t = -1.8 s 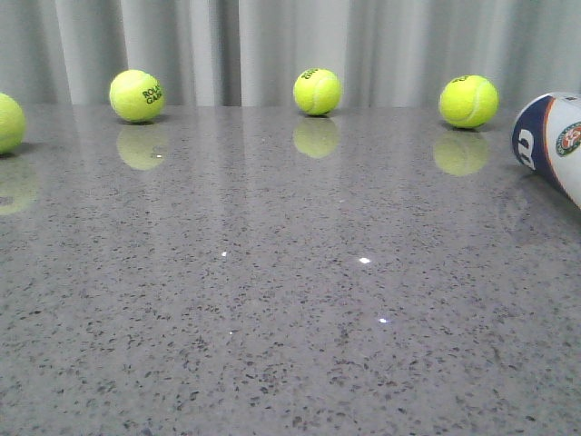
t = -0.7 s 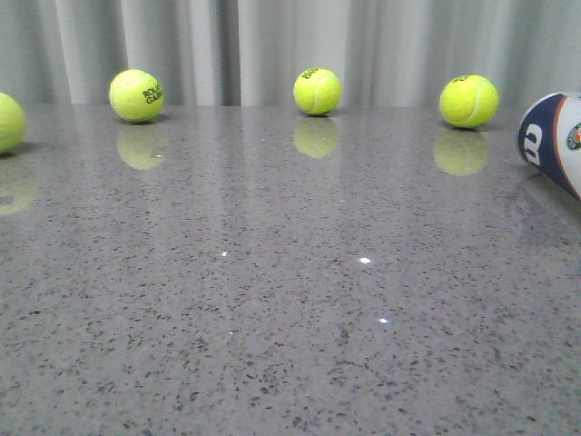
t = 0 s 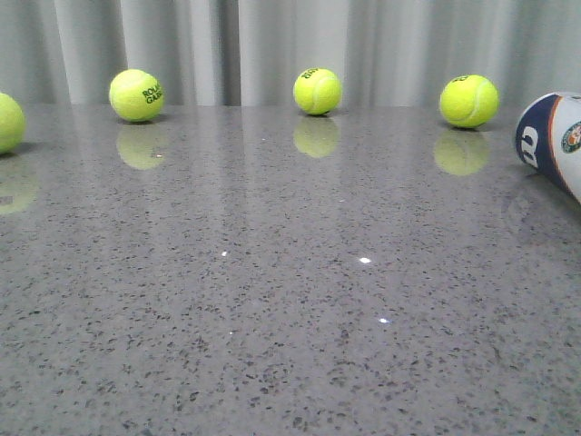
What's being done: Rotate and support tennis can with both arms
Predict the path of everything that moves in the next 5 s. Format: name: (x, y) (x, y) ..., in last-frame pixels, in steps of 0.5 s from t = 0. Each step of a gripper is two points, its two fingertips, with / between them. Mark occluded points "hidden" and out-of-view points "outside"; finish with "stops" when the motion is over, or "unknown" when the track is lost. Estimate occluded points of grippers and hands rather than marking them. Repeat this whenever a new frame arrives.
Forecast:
white and blue tennis can: (559, 144) (554, 150) (517, 59) (424, 109) (348, 153) (340, 162) (334, 152) (334, 154) (335, 158) stops
robot's left gripper: outside outside outside outside outside outside outside outside outside outside outside/(33, 85)
robot's right gripper: outside outside outside (454, 194)/(437, 161) (444, 247)/(420, 207) (450, 215)/(426, 175) (505, 29)/(505, 29) outside outside outside outside

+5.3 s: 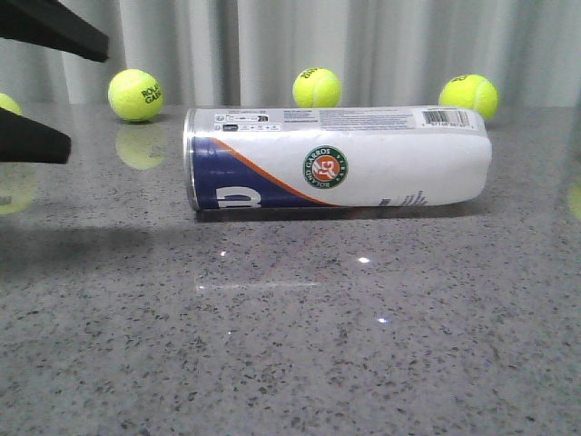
white and blue tennis can: (336, 159) (335, 156) (328, 121) (284, 31) (168, 45) (183, 80) (172, 71) (201, 77) (223, 89) stops
robot's left gripper: (125, 154)/(158, 86) (227, 160)/(248, 98) (277, 107)/(279, 102) outside outside outside outside outside outside outside outside

